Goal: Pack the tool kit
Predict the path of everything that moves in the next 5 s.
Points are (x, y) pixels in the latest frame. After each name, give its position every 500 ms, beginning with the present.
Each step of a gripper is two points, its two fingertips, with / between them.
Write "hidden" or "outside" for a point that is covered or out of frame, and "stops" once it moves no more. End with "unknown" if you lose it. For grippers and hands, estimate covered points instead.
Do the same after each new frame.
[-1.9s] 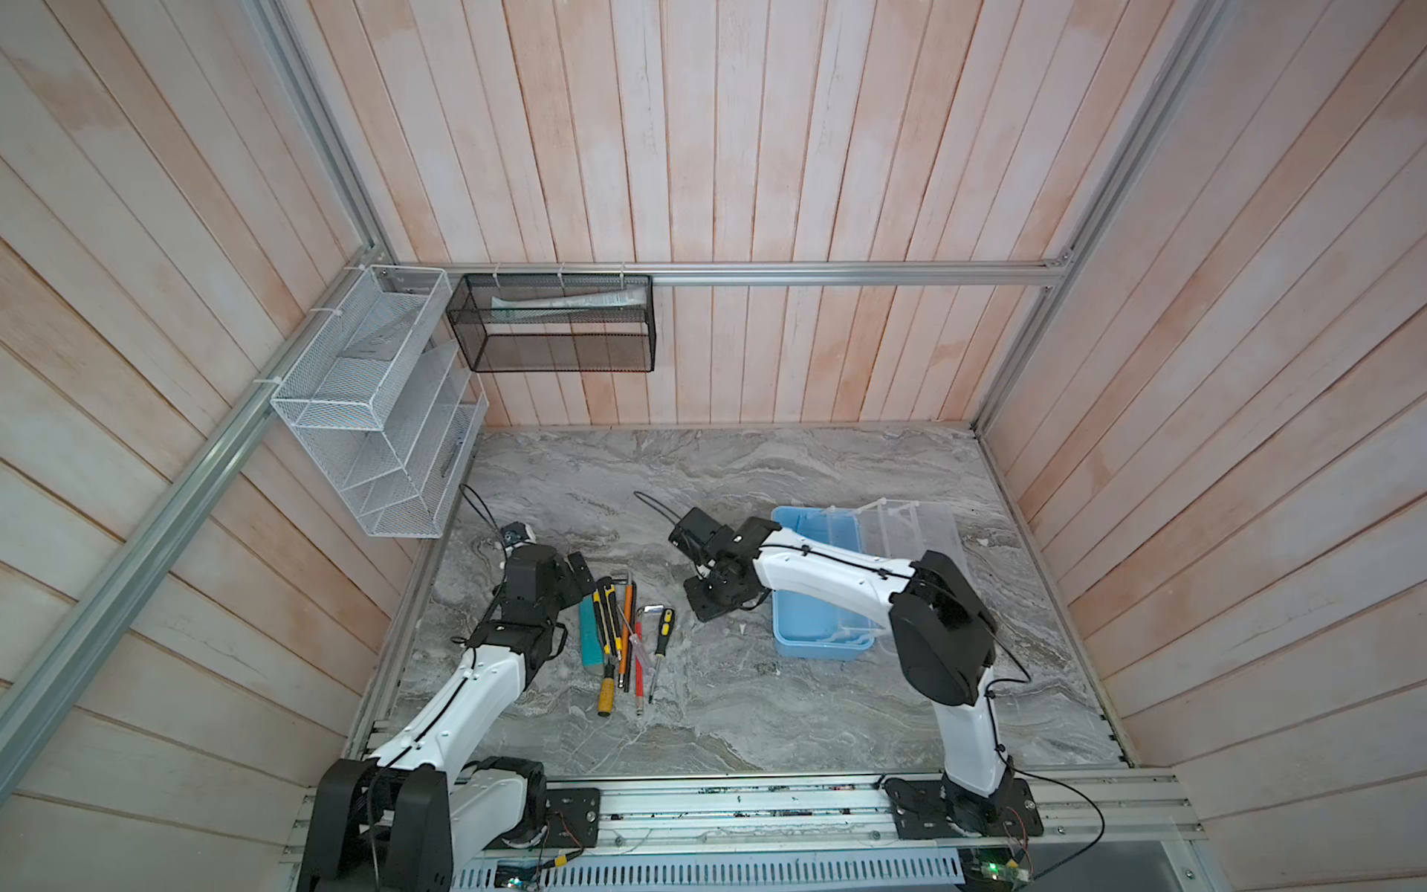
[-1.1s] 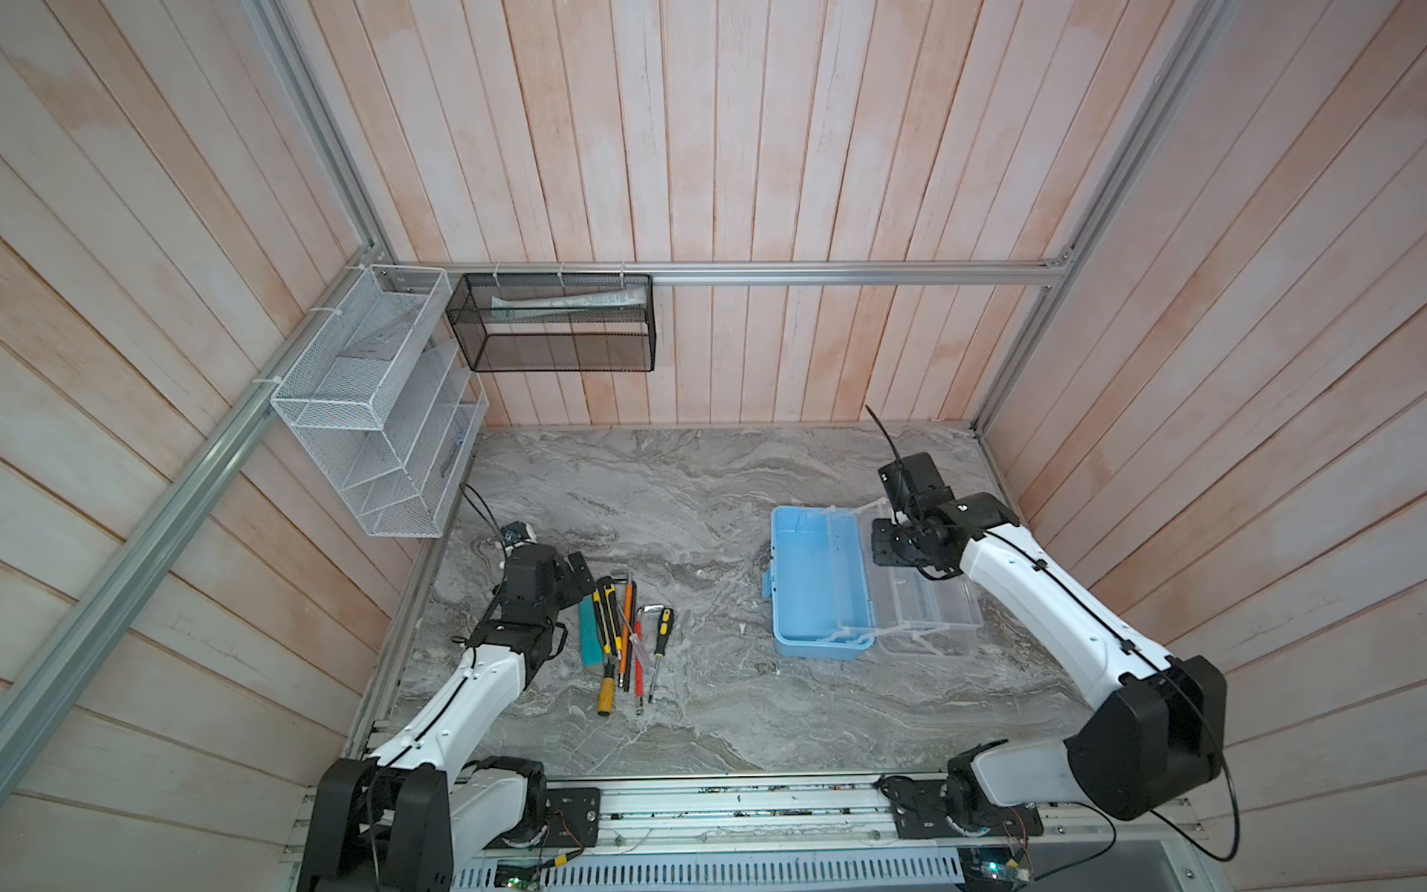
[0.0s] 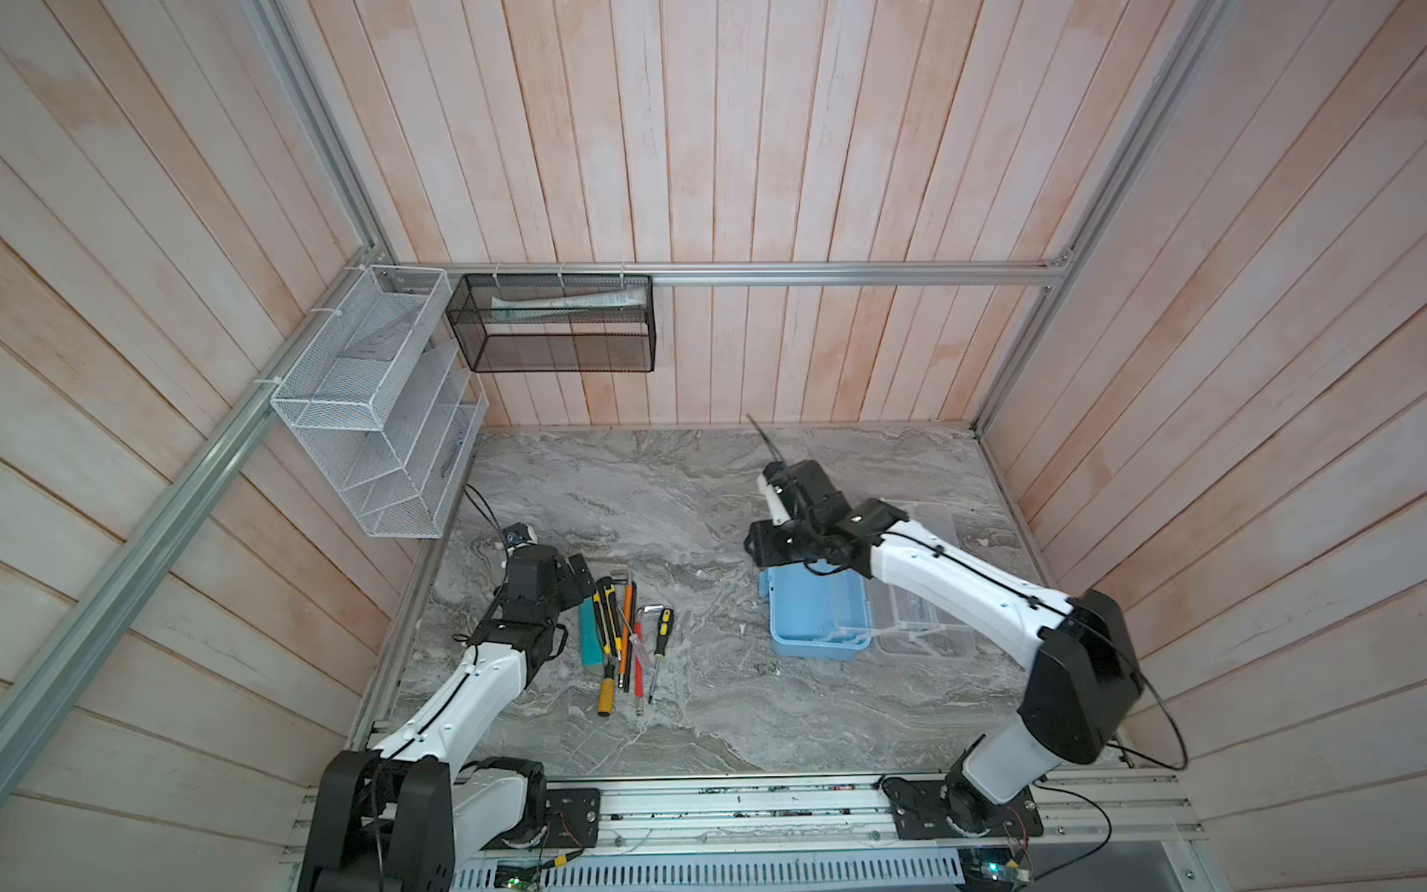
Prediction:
black and yellow screwdriver: (660, 647) (660, 647) (660, 647) (663, 648) (671, 650) (709, 610) (822, 555) (884, 548) (899, 560) hidden (899, 560)
robot's right gripper: (746, 546)/(768, 543) (662, 617)/(684, 609) (652, 625)/(674, 616) (655, 628)/(669, 621) (657, 628)/(666, 624) (682, 609)/(690, 606) (820, 498)/(830, 497) (908, 519)/(918, 520) (890, 532)/(908, 533) (752, 544)/(770, 536) (638, 635)/(653, 624)

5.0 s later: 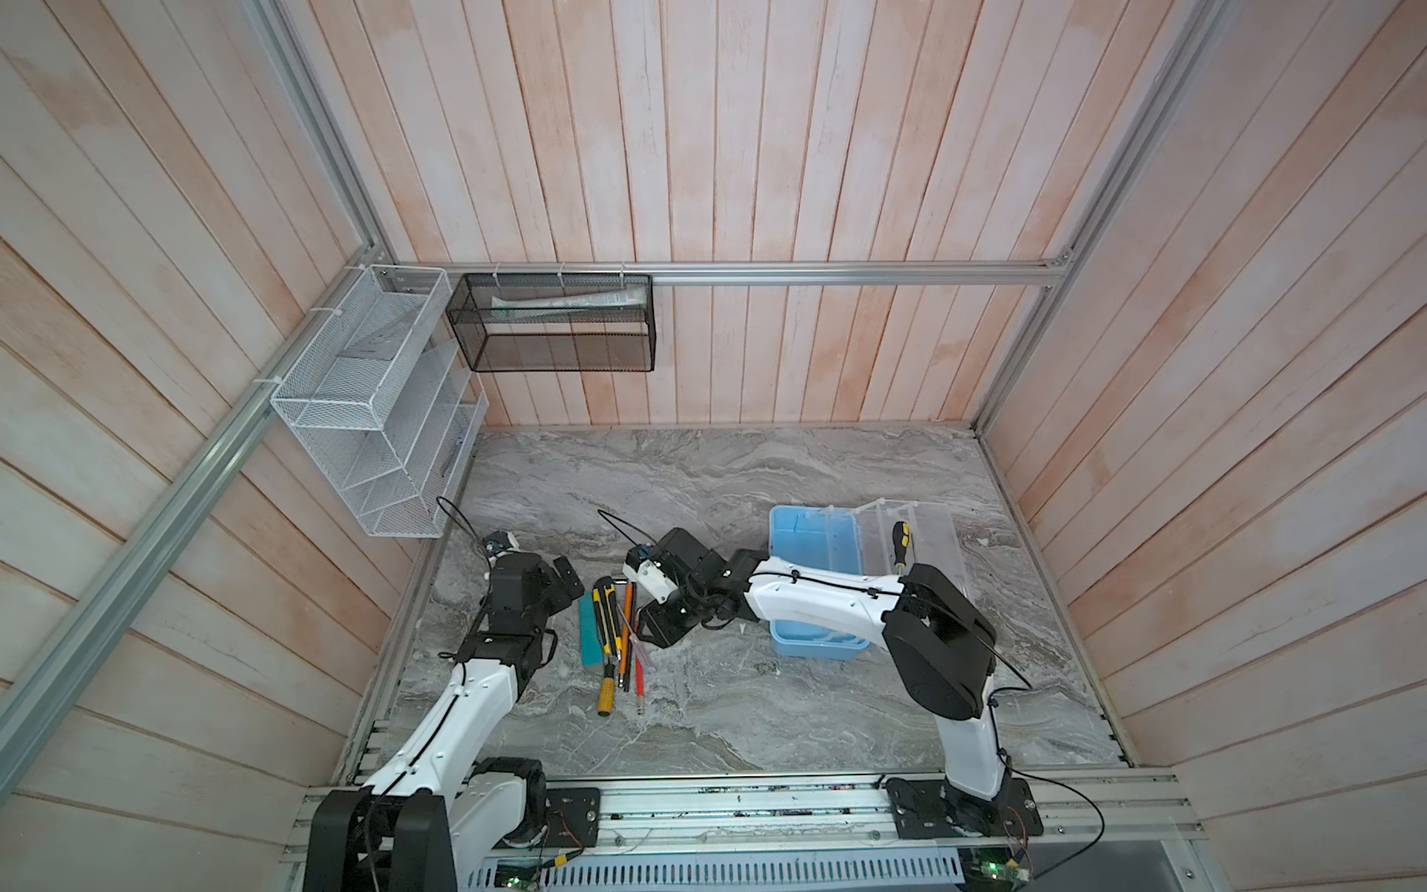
robot's right gripper: (638, 635)/(653, 624) (629, 644)/(641, 635) (634, 647)/(638, 644) (682, 582)/(686, 580) (868, 509)/(873, 509) (938, 549)/(944, 550) (930, 562)/(949, 564) (784, 522)/(804, 518) (648, 617)/(662, 609) (636, 648)/(649, 640) (629, 646)/(642, 637)

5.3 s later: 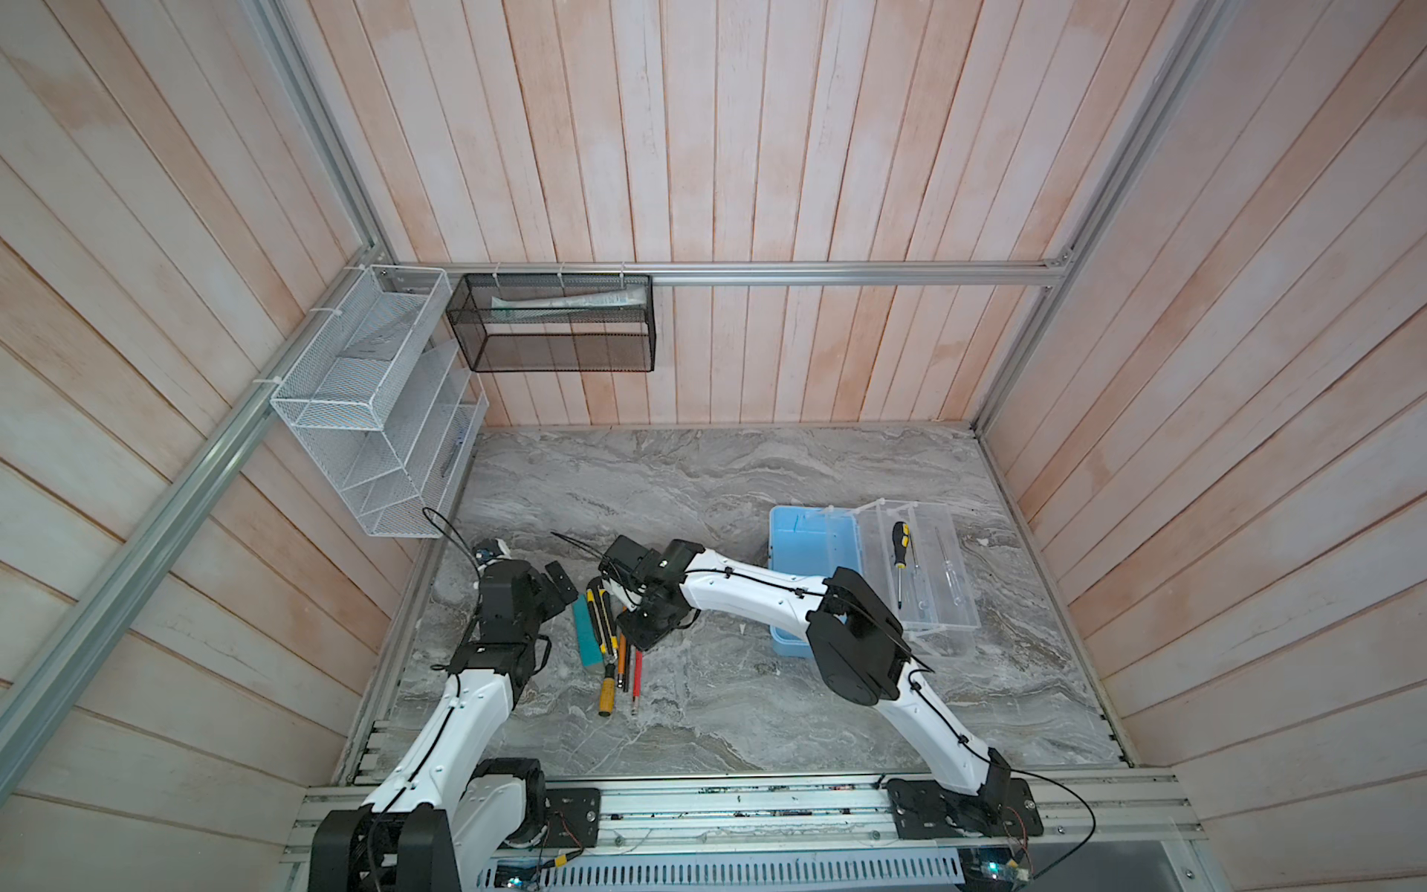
red hex key: (638, 658) (668, 657) (670, 652) (678, 649) (690, 625) (741, 583) (776, 574) (787, 586) stops
robot's right gripper: (636, 643)/(647, 635) (660, 635)/(672, 626) (652, 628)/(658, 624) (655, 630)/(661, 625) (667, 616)/(668, 616) (719, 529)/(720, 529) (791, 537)/(791, 537) (786, 551)/(786, 551) (783, 558)/(784, 558) (777, 545)/(784, 545) (670, 554)/(680, 550)

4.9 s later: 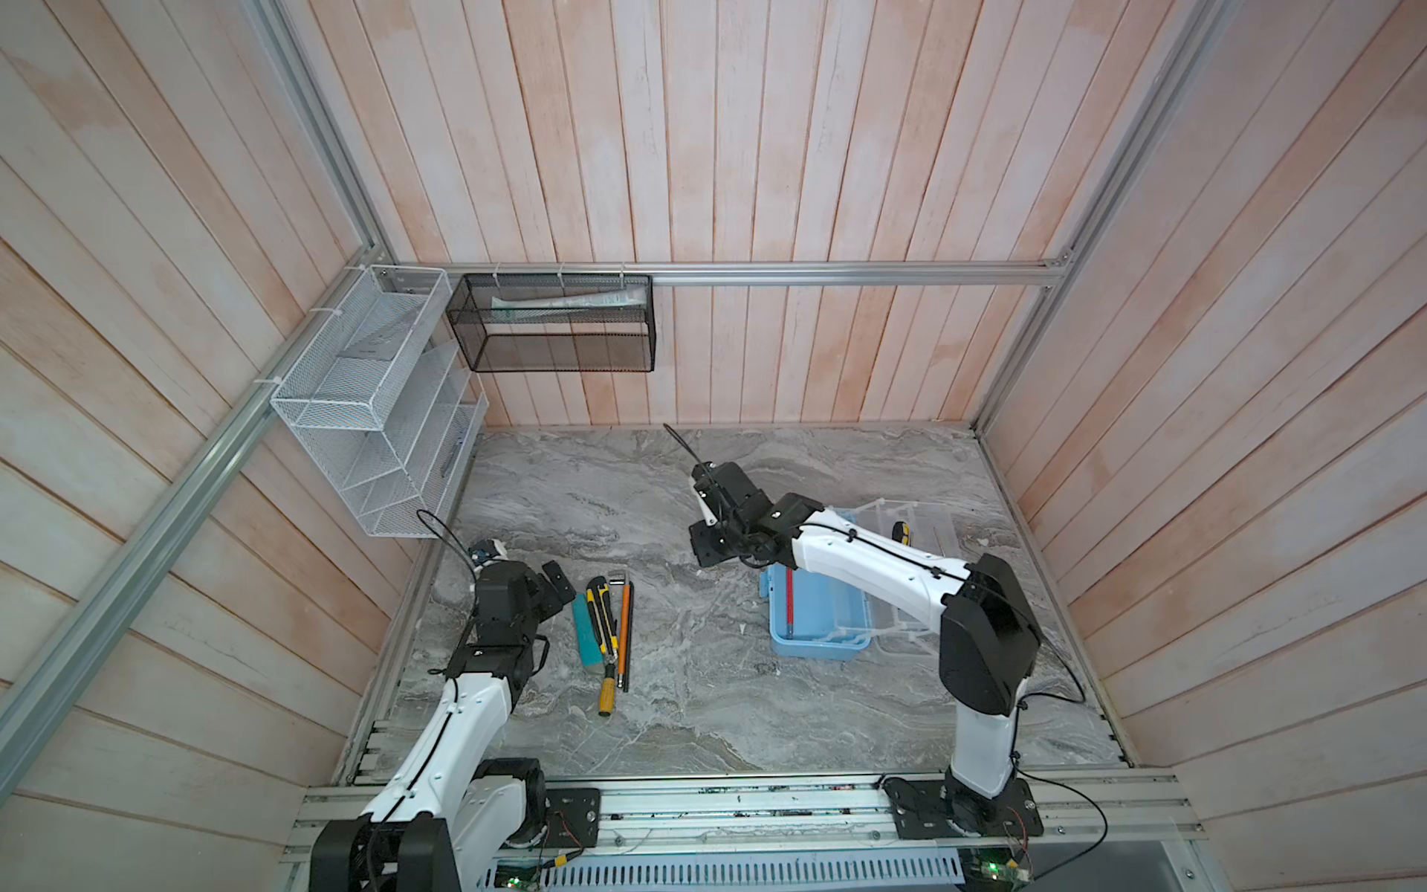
black hex key: (627, 633) (627, 633) (627, 633) (627, 633) (658, 620) (666, 613) (683, 598) (716, 569) (757, 546) (795, 565) (800, 584)
robot's right gripper: (695, 542)/(706, 539) (638, 599)/(648, 593) (626, 599)/(636, 594) (619, 601)/(629, 594) (642, 593)/(649, 588) (642, 591)/(647, 588) (668, 577)/(668, 577) (696, 529)/(696, 529) (760, 496)/(760, 496) (809, 526)/(809, 526) (798, 552)/(798, 552)

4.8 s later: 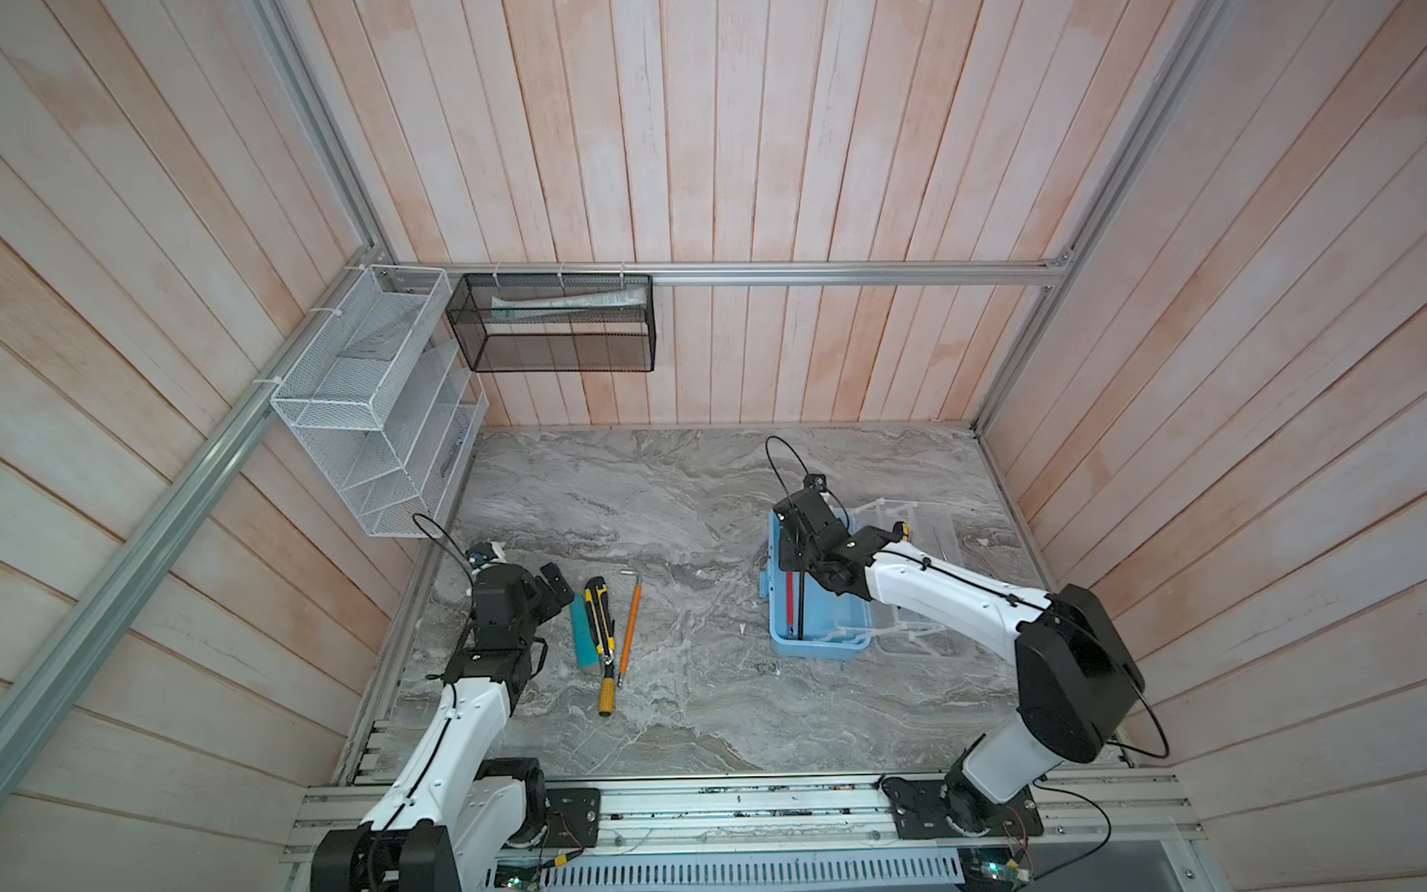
orange hex key: (631, 624) (631, 624) (631, 624) (631, 624) (631, 624) (631, 624) (642, 624) (660, 622) (702, 593) (757, 572) (805, 579)
robot's right gripper: (801, 541)/(801, 541) (797, 557)/(797, 557) (790, 544)/(798, 544) (721, 534)/(739, 531) (633, 589)/(651, 582) (630, 605)/(648, 595) (626, 608)/(644, 597) (641, 598)/(642, 598) (665, 588)/(666, 588) (755, 524)/(756, 524) (809, 538)/(810, 538)

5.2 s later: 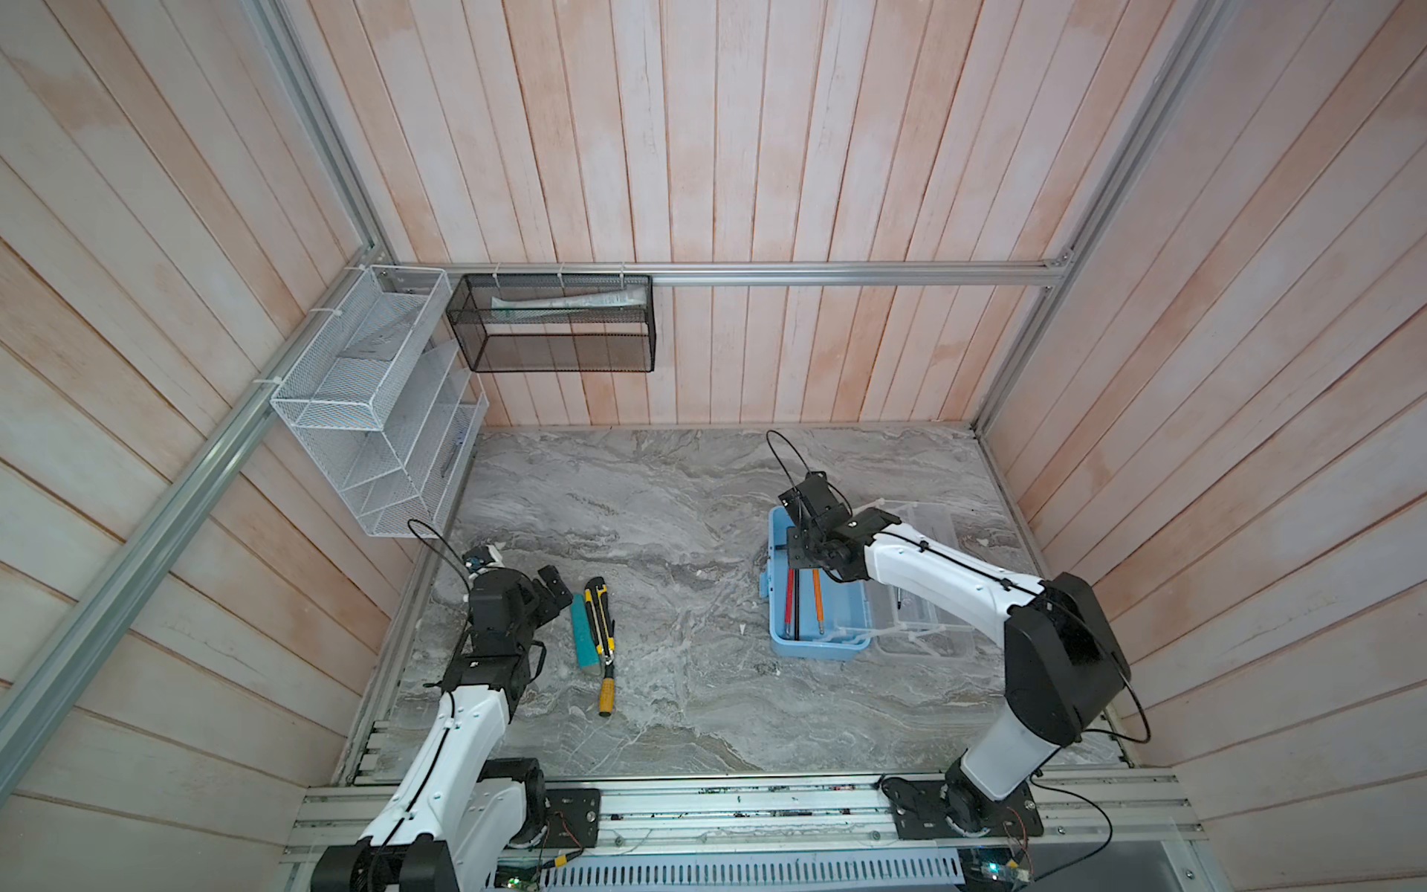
robot's left gripper: (506, 599)/(554, 570) (507, 600)/(555, 571) (508, 602)/(556, 573) (508, 602)/(556, 573) (502, 602)/(550, 571) (487, 614)/(532, 577) (477, 625)/(520, 584) stops
robot's right gripper: (810, 544)/(812, 544) (804, 548)/(805, 548) (799, 547)/(804, 547) (783, 535)/(794, 534) (634, 573)/(650, 565) (607, 639)/(626, 623) (607, 649)/(627, 633) (600, 673)/(624, 655) (598, 672)/(623, 654) (604, 683)/(626, 665) (637, 684)/(649, 674)

